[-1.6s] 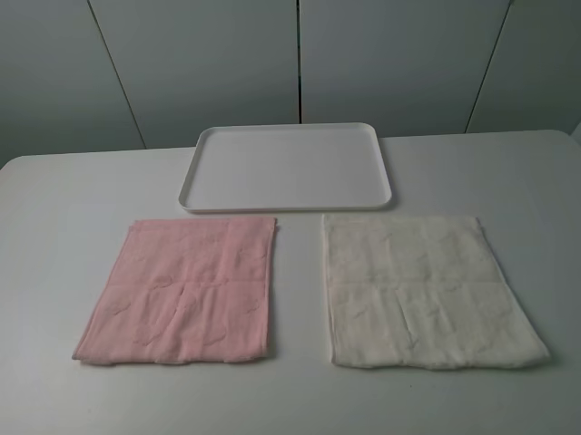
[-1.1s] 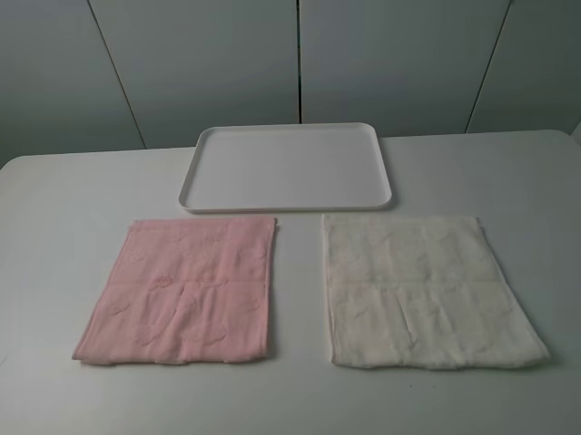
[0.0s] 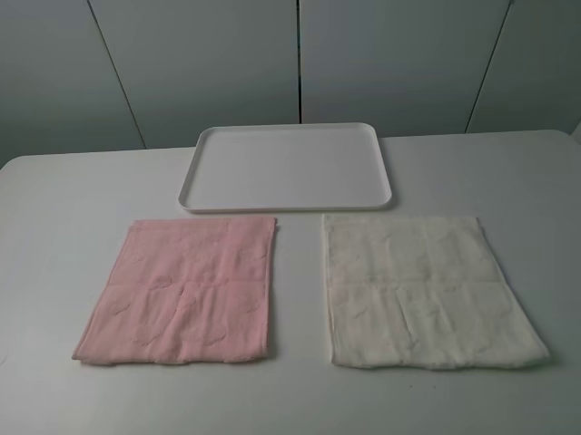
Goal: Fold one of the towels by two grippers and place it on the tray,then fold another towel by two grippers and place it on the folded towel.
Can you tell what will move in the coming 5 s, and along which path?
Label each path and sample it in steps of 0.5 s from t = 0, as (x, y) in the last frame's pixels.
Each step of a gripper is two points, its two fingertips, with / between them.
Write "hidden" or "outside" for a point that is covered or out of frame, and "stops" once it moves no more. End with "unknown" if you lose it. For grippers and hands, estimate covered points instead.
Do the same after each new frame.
left gripper: outside outside outside outside (130, 137)/(121, 122) (291, 252)/(285, 219) (343, 356)/(342, 310) (349, 386)/(345, 342) (347, 388)/(344, 348) stops
right gripper: outside outside outside outside (560, 56)/(563, 76) (564, 73)/(569, 91) outside outside outside outside outside

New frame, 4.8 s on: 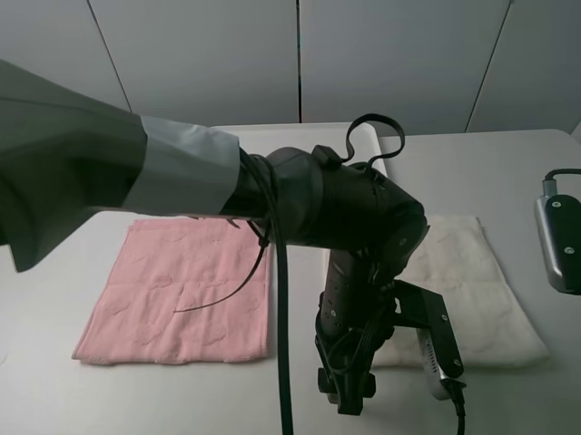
cream towel: (424, 292) (424, 292) (424, 292) (426, 293) (430, 297) (433, 298) (433, 294) (434, 291) (436, 275) (432, 256) (429, 247)
left gripper: (347, 388)/(344, 348) (347, 388)/(344, 348) (347, 388)/(344, 348) (347, 388)/(344, 348) (348, 388)/(345, 349) (351, 380)/(347, 347) (355, 362)/(353, 340) (360, 344)/(358, 334) (370, 296)/(369, 290) (369, 247)/(367, 243) (359, 228)/(359, 224)
right gripper: outside outside outside (543, 355)/(555, 406) (538, 363)/(543, 385) (534, 361)/(534, 366) (529, 346)/(530, 353) (525, 331)/(526, 339) (527, 304)/(529, 312) (525, 265)/(527, 271) (509, 242)/(512, 248)

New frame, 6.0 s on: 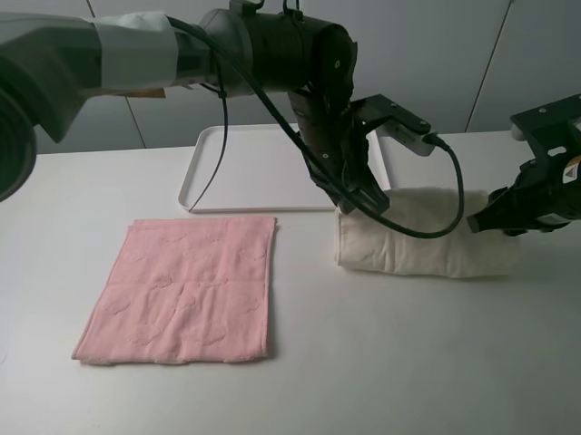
cream towel: (427, 236) (428, 247) stops
left gripper: (343, 210)/(347, 208) (340, 215)/(318, 187) (332, 210)/(286, 190) (341, 228)/(288, 213) (350, 240)/(300, 226) (347, 242)/(297, 228) (346, 244)/(296, 230) (345, 246)/(296, 233) (344, 249)/(296, 236) stops
right gripper: (468, 219)/(472, 227) (467, 223)/(485, 234) (460, 222)/(530, 220) (478, 240)/(550, 243) (487, 240)/(559, 238) (488, 240)/(561, 238) (488, 239)/(561, 238) (496, 238)/(568, 237) (503, 237)/(575, 236) (489, 259)/(555, 261) (486, 263)/(539, 268)

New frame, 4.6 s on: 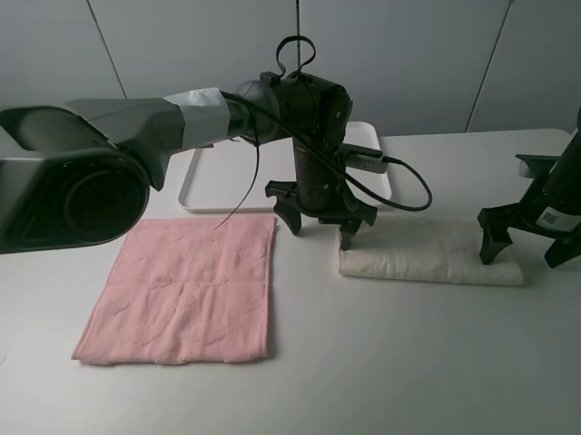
cream towel: (428, 249) (428, 250) (428, 250) (427, 248) (427, 246) (413, 245) (389, 245) (367, 245) (366, 247) (365, 245) (360, 247)
left gripper: (343, 250)/(296, 236) (342, 251)/(296, 236) (342, 251)/(296, 236) (342, 251)/(296, 234) (341, 251)/(295, 233) (338, 250)/(292, 232) (333, 247)/(287, 231) (328, 245)/(281, 231) (327, 244)/(281, 230) (326, 219)/(279, 214) (320, 201)/(274, 196)
right gripper: (486, 264)/(551, 266) (486, 263)/(536, 268) (488, 263)/(522, 267) (489, 251)/(513, 253) (490, 240)/(503, 239) (462, 231)/(470, 230) (415, 222)/(422, 224) (369, 214)/(375, 219) (367, 219)/(373, 224) (366, 215)/(373, 220) (347, 203)/(366, 226)

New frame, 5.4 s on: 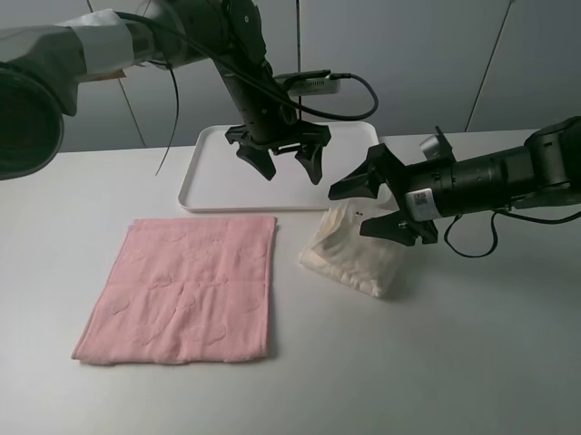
cream towel: (355, 248) (355, 248) (355, 248) (355, 249) (353, 239) (354, 202) (325, 134) (291, 126) (290, 146) (297, 156) (297, 156)
left gripper: (316, 185)/(271, 179) (309, 182)/(266, 179) (308, 182)/(265, 178) (308, 182)/(264, 178) (308, 180)/(266, 174) (307, 152)/(266, 148) (252, 133)/(215, 138) (211, 131)/(174, 139) (201, 131)/(163, 140) (198, 134)/(159, 142) (150, 175)/(120, 167)
right gripper: (330, 193)/(360, 230) (377, 187)/(412, 224) (380, 213)/(416, 247) (376, 238)/(401, 259) (372, 234)/(383, 240) (372, 188)/(379, 193) (339, 115)/(346, 119) (301, 111)/(308, 116) (291, 130)/(310, 144) (301, 106)/(343, 117) (314, 116)/(360, 116)

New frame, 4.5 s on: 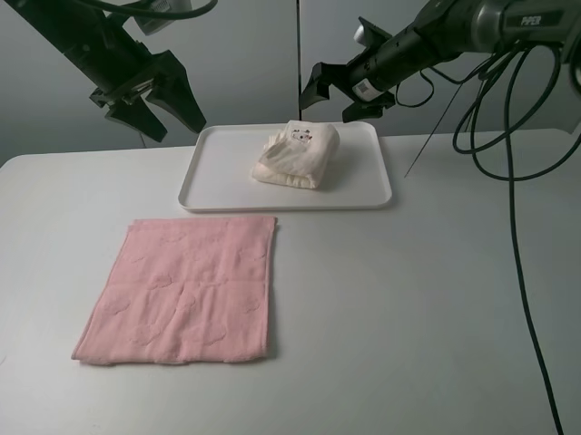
left gripper: (200, 132)/(161, 141) (152, 173)/(122, 166) (90, 247)/(68, 229) (74, 321)/(52, 304) (70, 364)/(63, 341) (72, 379)/(76, 350) (76, 383)/(81, 351) stops
right gripper: (300, 105)/(342, 117) (313, 115)/(359, 116) (285, 176)/(311, 162) (233, 262)/(233, 283) (218, 314)/(213, 354) (212, 318)/(208, 360) (210, 317)/(205, 360) (223, 328)/(220, 369) (245, 344)/(245, 384) (253, 350)/(254, 385) (251, 352)/(251, 370)

